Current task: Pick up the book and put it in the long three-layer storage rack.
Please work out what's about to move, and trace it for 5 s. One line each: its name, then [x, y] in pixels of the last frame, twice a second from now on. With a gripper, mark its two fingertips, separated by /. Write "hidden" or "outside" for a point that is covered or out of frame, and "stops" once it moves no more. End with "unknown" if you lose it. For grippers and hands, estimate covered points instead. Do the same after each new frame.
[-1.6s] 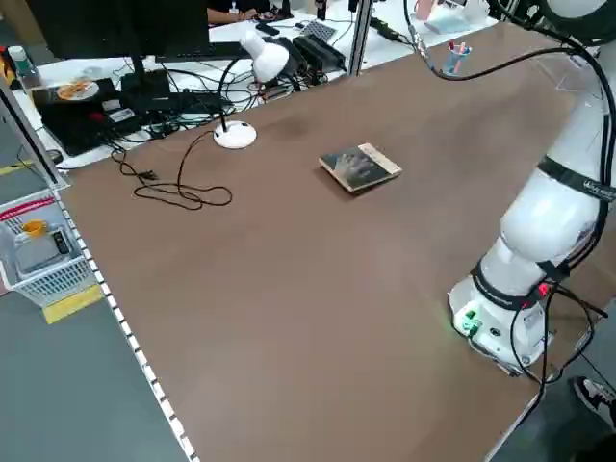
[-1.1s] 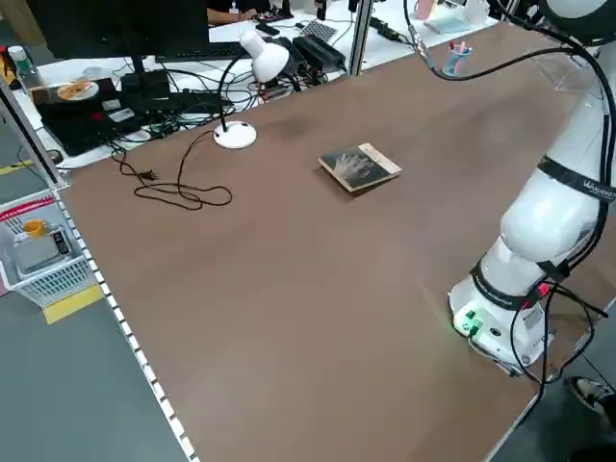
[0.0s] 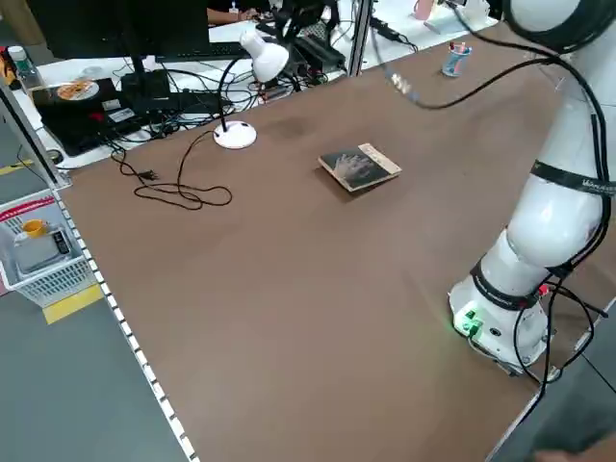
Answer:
black robot gripper: [297, 56]/[285, 51] [298, 97]/[283, 93] [298, 139]/[282, 135] [297, 153]/[284, 148] [296, 167]/[287, 162] [303, 168]/[295, 160] [309, 168]/[303, 158] [316, 168]/[312, 157] [318, 170]/[316, 158] [324, 172]/[322, 157] [328, 171]/[327, 155]

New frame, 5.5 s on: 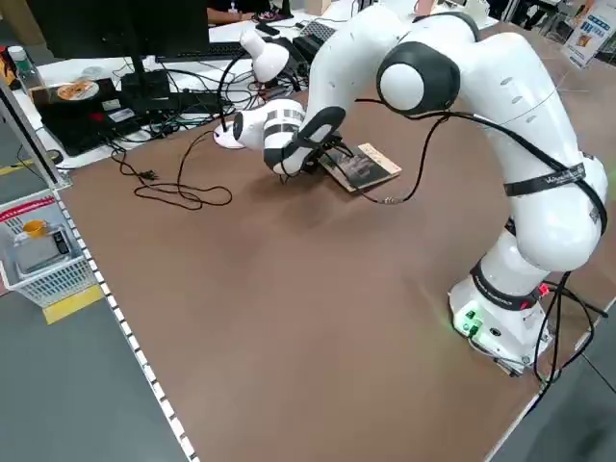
dark-covered book: [360, 167] [363, 167] [366, 165] [368, 163] [371, 161] [379, 136] hidden hidden hidden hidden hidden
black robot gripper: [332, 168]/[331, 153] [340, 165]/[339, 153] [344, 162]/[344, 153] [346, 159]/[346, 152] [347, 156]/[347, 152] [355, 129]/[355, 126] [375, 103]/[375, 100] [398, 78]/[398, 74] [421, 56]/[421, 52] [444, 50]/[444, 46] [460, 48]/[460, 44]

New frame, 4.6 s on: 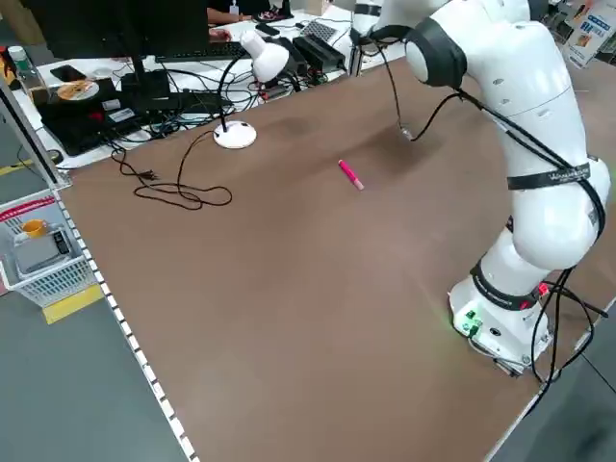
black robot gripper: [449, 49]/[449, 45] [463, 48]/[463, 44] [478, 47]/[478, 43] [489, 46]/[489, 42] [494, 46]/[494, 42] [499, 45]/[499, 42] [502, 45]/[502, 42] stops

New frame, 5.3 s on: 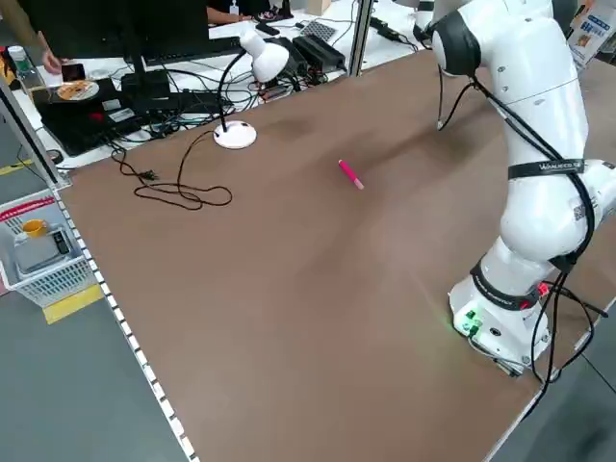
black robot gripper: [506, 46]/[506, 42] [506, 46]/[506, 42] [506, 46]/[506, 42] [506, 46]/[506, 42] [507, 46]/[507, 42] [508, 46]/[508, 42] [509, 45]/[509, 41] [508, 45]/[508, 41] [497, 40]/[497, 36] [483, 33]/[483, 29] [470, 26]/[470, 22]

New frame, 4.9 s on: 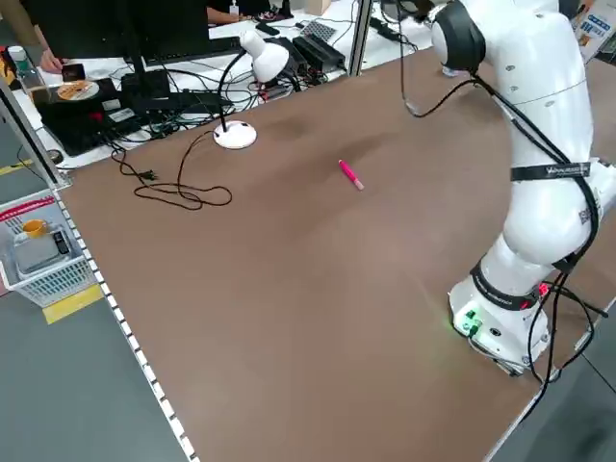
black robot gripper: [472, 28]/[472, 24] [464, 19]/[464, 15] [460, 13]/[460, 10] outside outside outside outside [535, 15]/[533, 12] [547, 17]/[545, 14] [560, 18]/[556, 16] [566, 20]/[562, 18]

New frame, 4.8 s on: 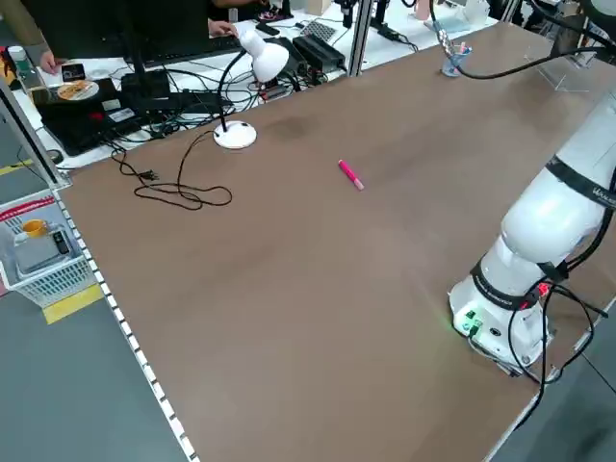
dark-covered book: [566, 36] [564, 37] [562, 37] [560, 38] [559, 39] [557, 40] [555, 41] [553, 42] [553, 43] [554, 46] [556, 49]
black robot gripper: [567, 19]/[563, 17] [565, 20]/[561, 18] [563, 21]/[560, 19] [562, 22]/[558, 20] [561, 22]/[557, 20] [560, 24]/[556, 22] [558, 25]/[554, 23] [557, 25]/[553, 24] [558, 26]/[552, 24] stops

